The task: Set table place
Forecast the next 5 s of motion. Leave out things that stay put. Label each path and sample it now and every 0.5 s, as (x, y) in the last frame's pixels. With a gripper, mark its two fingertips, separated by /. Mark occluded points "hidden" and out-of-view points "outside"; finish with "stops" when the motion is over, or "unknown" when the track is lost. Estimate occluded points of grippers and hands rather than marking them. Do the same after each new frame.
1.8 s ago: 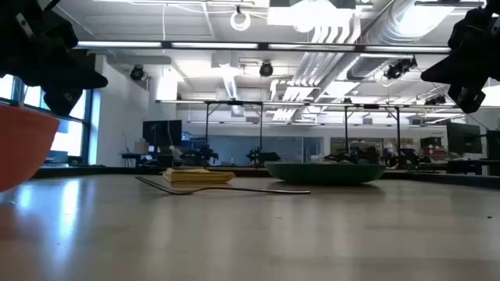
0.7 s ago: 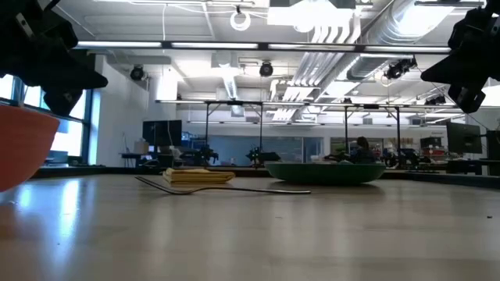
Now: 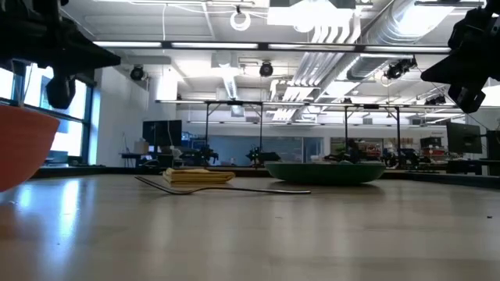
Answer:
metal fork: (223, 188) (223, 188) (223, 188) (221, 191) (218, 195) (216, 199) (226, 205) stops
green plate: (325, 173) (325, 173) (325, 173) (325, 173) (325, 173) (325, 173) (325, 173) (325, 173) (325, 173) (323, 173) (306, 170)
robot's left gripper: (123, 62)/(123, 62) (124, 55)/(124, 55) (197, 44)/(197, 44) (262, 152)/(262, 152) (227, 180)/(227, 180) (227, 196)/(227, 196) (238, 154)/(238, 154) (201, 55)/(202, 54) (180, 48)/(185, 46) stops
robot's right gripper: (422, 77)/(422, 77) (410, 72)/(410, 72) (406, 67)/(406, 67) outside outside outside outside (398, 65)/(399, 65) (373, 141)/(386, 142) (364, 176)/(376, 176) (342, 172)/(342, 172)

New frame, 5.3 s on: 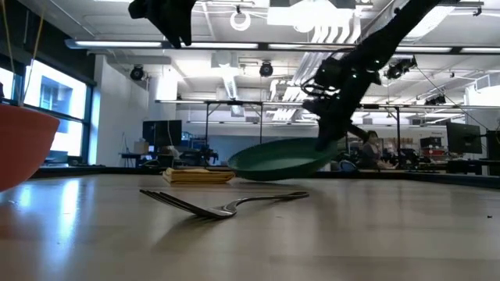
green plate: (283, 159) (287, 169) (291, 173) (291, 173) (291, 173) (291, 173) (291, 173) (291, 173) (291, 173) (288, 173) (276, 173)
folded yellow cloth: (198, 176) (198, 176) (198, 176) (198, 176) (198, 176) (198, 176) (197, 176) (152, 176) stops
robot's left gripper: (180, 49)/(188, 46) (179, 49)/(188, 46) (179, 49)/(187, 46) (210, 91)/(214, 89) (198, 160)/(198, 160) (201, 150)/(201, 150) (197, 181)/(197, 181) (140, 181)/(140, 181) (183, 111)/(183, 111) (168, 69)/(168, 69) (143, 75)/(143, 75)
robot's right gripper: (317, 151)/(317, 151) (320, 166)/(320, 166) (318, 166)/(325, 167) (321, 112)/(328, 116) (363, 36)/(364, 36) (367, 37)/(367, 37) (363, 41)/(363, 41) (363, 40)/(363, 40) (376, 91)/(376, 91) (359, 175)/(359, 175) (337, 157)/(337, 157)

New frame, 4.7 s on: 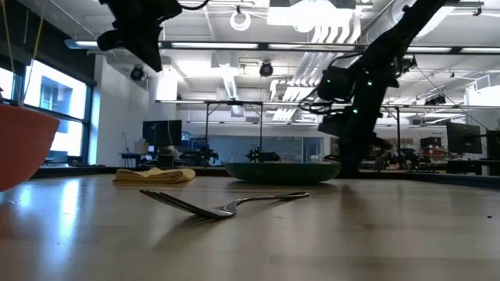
green plate: (283, 173) (272, 173) stops
red bowl: (17, 146) (17, 146) (17, 146) (42, 138) (66, 129) (122, 96) (197, 48) (217, 40) (218, 42) (221, 49) (239, 54)
robot's left gripper: (160, 71)/(160, 71) (113, 70)/(113, 70) (20, 77)/outside outside (3, 157)/(2, 157) (119, 70)/(119, 70) (187, 42)/(187, 42) (193, 40)/(193, 40) (195, 42)/(195, 42) (195, 44)/(195, 44) outside
robot's right gripper: (344, 175)/(344, 175) (337, 125)/(337, 125) (338, 74)/(338, 74) (337, 69)/(337, 69) (337, 68)/(337, 68) (319, 57)/(319, 57) (275, 17)/(278, 22) (248, 21)/(256, 27) (251, 12)/(259, 18) (240, 49)/(244, 50) (252, 61)/(252, 61)

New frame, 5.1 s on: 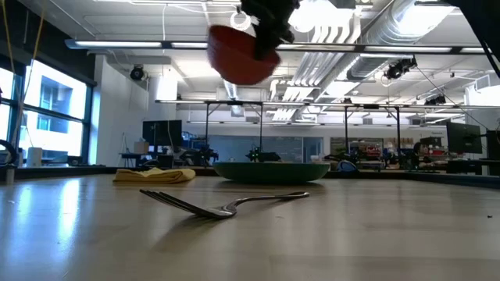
red bowl: (243, 55) (255, 96) (267, 136) (269, 148) (268, 153) (270, 156) stops
robot's left gripper: outside outside outside outside outside outside outside (181, 1)/outside (225, 143)/(248, 137) (237, 146)/(267, 144) (238, 178)/(278, 177)
robot's right gripper: (256, 64)/(256, 64) (285, 105)/(285, 105) (281, 148)/(281, 148) (276, 151)/(276, 151) (278, 157)/(278, 157) (280, 157)/(282, 157) (286, 141)/(290, 143) (326, 71)/(329, 74) (371, 47)/(373, 51) (376, 44)/(376, 48) (377, 43)/(376, 47)

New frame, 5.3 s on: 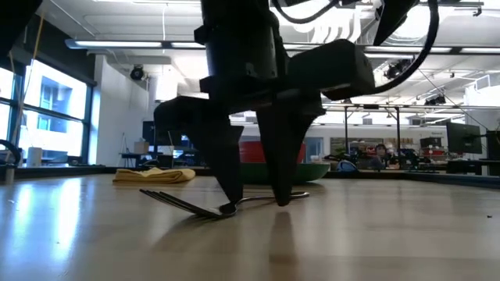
metal fork: (226, 205) (232, 141) (242, 34) (242, 34) (244, 33) (244, 29) (296, 68) (349, 108) (365, 136) (356, 156) (347, 177)
robot's left gripper: (239, 204)/(281, 206) (240, 192)/(241, 192) (249, 37)/(249, 37) (245, 37)/(245, 37) (246, 35)/(246, 35) (247, 34)/(247, 34) outside outside outside outside outside
robot's right gripper: (378, 41)/(376, 46) (379, 36)/(377, 41) outside (333, 11)/(328, 28) (327, 14)/(321, 34) (328, 32)/(328, 33) (302, 115)/(302, 115) (358, 106)/(358, 106) (372, 163)/(372, 163) (352, 187)/(352, 187) (353, 185)/(357, 188)

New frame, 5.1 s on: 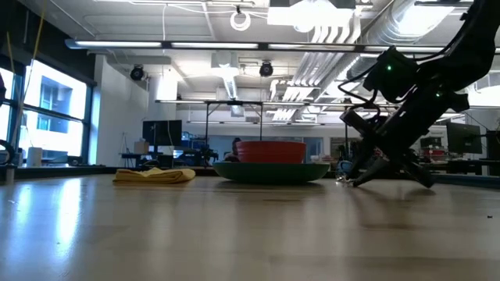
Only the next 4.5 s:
robot's left gripper: outside outside outside outside outside outside outside outside (206, 2)/(212, 3) outside
robot's right gripper: (351, 184)/(357, 189) (342, 157)/(350, 164) (336, 173)/(336, 173) (349, 186)/(349, 186) (341, 169)/(341, 169) (340, 180)/(340, 180) (345, 186)/(345, 186) (345, 167)/(345, 167) (388, 80)/(388, 80) (495, 13)/(495, 13)

